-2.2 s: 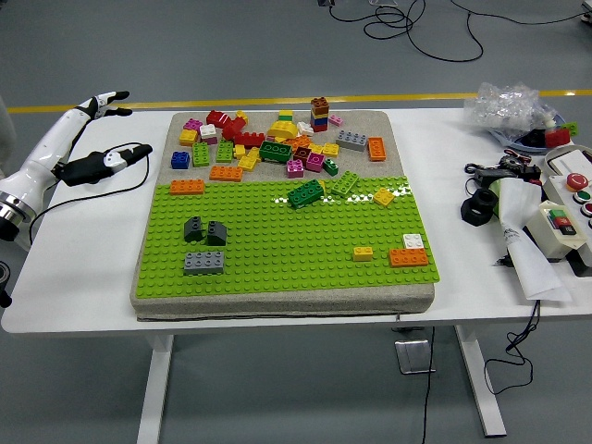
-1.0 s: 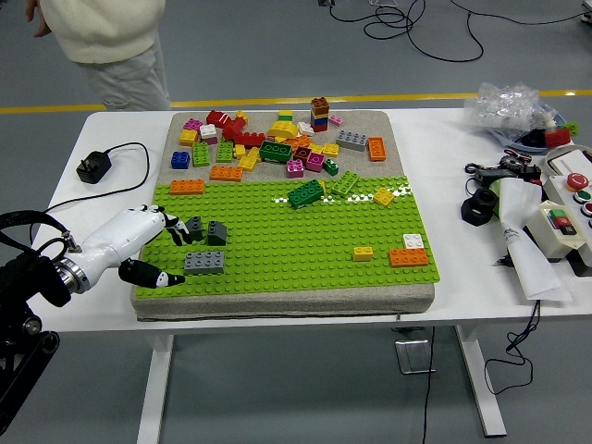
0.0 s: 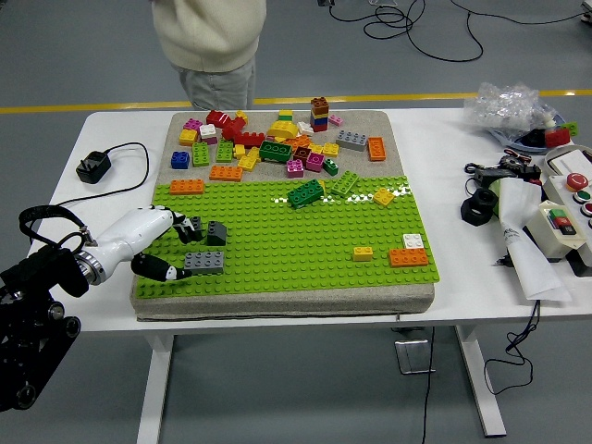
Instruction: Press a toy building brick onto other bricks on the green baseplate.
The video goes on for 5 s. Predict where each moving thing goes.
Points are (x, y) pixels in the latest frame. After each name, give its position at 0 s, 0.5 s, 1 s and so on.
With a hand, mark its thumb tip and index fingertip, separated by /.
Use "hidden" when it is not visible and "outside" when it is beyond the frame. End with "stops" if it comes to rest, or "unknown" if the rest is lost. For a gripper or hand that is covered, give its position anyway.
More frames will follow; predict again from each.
white robot hand: (191, 274)/(187, 243) (201, 278)/(195, 249) (201, 272)/(195, 248) (202, 269)/(195, 250) (208, 264)/(197, 241) (215, 272)/(207, 252) (217, 274)/(209, 255) (217, 273)/(210, 254) (220, 261)/(213, 244) (205, 261)/(199, 242) (184, 272)/(180, 250)

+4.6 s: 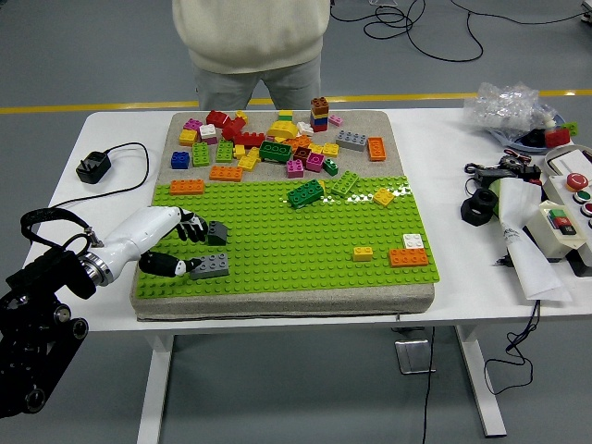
white robot hand: (201, 262)/(195, 241) (180, 275)/(176, 253) (189, 272)/(183, 251) (191, 270)/(187, 249) (193, 267)/(189, 246) (192, 263)/(187, 241) (188, 261)/(185, 238) (206, 277)/(203, 240) (220, 288)/(216, 245) (219, 299)/(212, 262) (221, 300)/(214, 266)

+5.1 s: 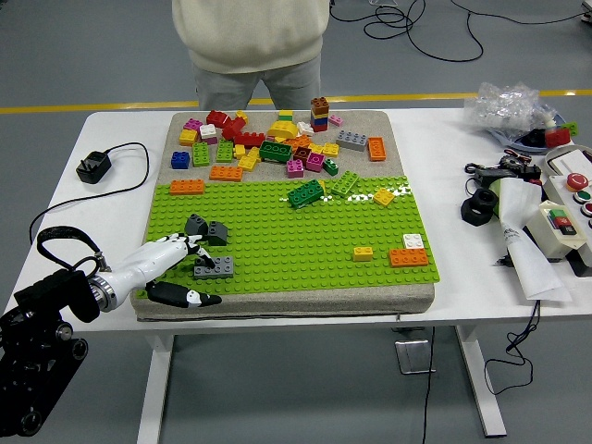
dark gray sloped brick: (197, 227) (197, 227) (197, 228) (200, 229) (199, 228) (198, 228) (198, 228) (198, 228) (198, 228) (188, 225) (182, 233)
white robot hand: (221, 300)/(215, 266) (224, 296)/(215, 265) (223, 296)/(215, 265) (228, 299)/(219, 266) (222, 283)/(213, 247) (211, 258)/(203, 221) (193, 226)/(185, 185) (181, 217)/(169, 181) (166, 205)/(152, 177) (158, 200)/(144, 174) (154, 208)/(141, 184)
human hand on the left: outside outside outside outside outside outside outside (200, 54)/(197, 62) (201, 188)/(204, 203) (195, 218)/(187, 228) (218, 217)/(209, 234)

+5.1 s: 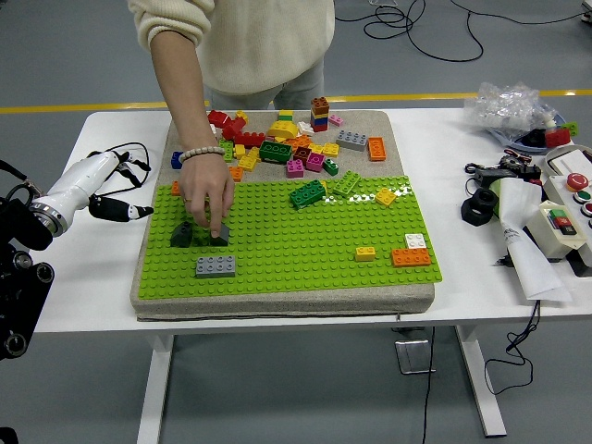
dark gray sloped brick: (218, 234) (233, 240) stops
white robot hand: (154, 210)/(141, 186) (162, 228)/(151, 203) (174, 238)/(168, 207) (172, 236)/(169, 190) (166, 214)/(164, 198) (166, 206)/(166, 201) (168, 228)/(171, 188) (178, 235)/(181, 208) (183, 240)/(185, 217) (183, 243)/(185, 221) (184, 244)/(186, 223)
human hand on the left: (225, 216)/(216, 236) (239, 231)/(240, 245) (234, 175)/(216, 190) (220, 98)/(205, 116) (222, 207)/(199, 228) (219, 214)/(195, 236) (223, 147)/(211, 167) outside outside outside outside

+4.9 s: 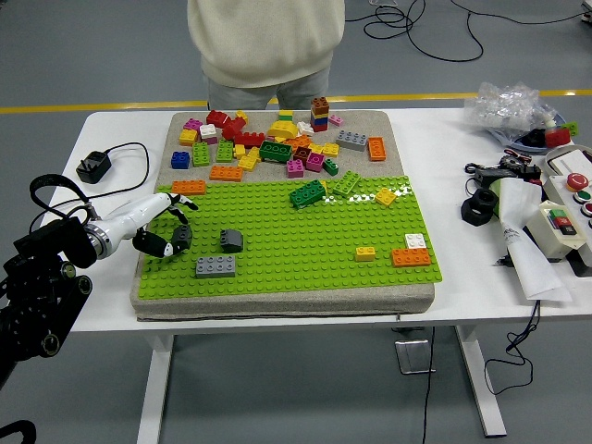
dark gray sloped brick: (181, 237) (181, 237) (181, 237) (183, 230) (188, 224) (198, 236) (207, 257) stops
white robot hand: (184, 244)/(186, 223) (184, 244)/(185, 225) (183, 245)/(182, 225) (186, 237)/(179, 218) (189, 234)/(184, 210) (196, 247)/(194, 222) (205, 267)/(204, 243) stops

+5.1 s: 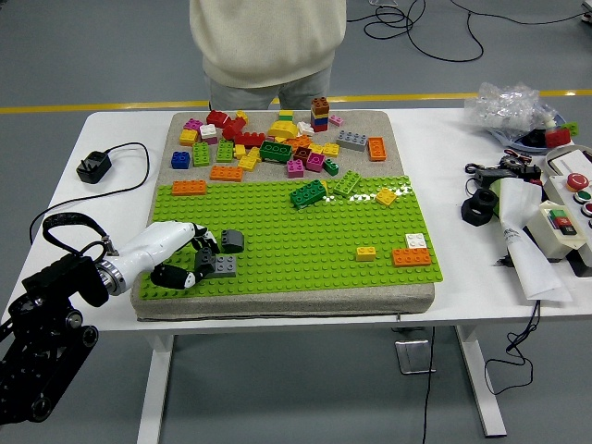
white robot hand: (205, 269)/(204, 246) (206, 270)/(208, 248) (206, 270)/(209, 249) (206, 271)/(208, 249) (206, 270)/(209, 248) (206, 270)/(208, 246) (206, 269)/(209, 244) (208, 268)/(211, 242) (209, 268)/(213, 236) (207, 280)/(212, 234) (211, 290)/(210, 246)

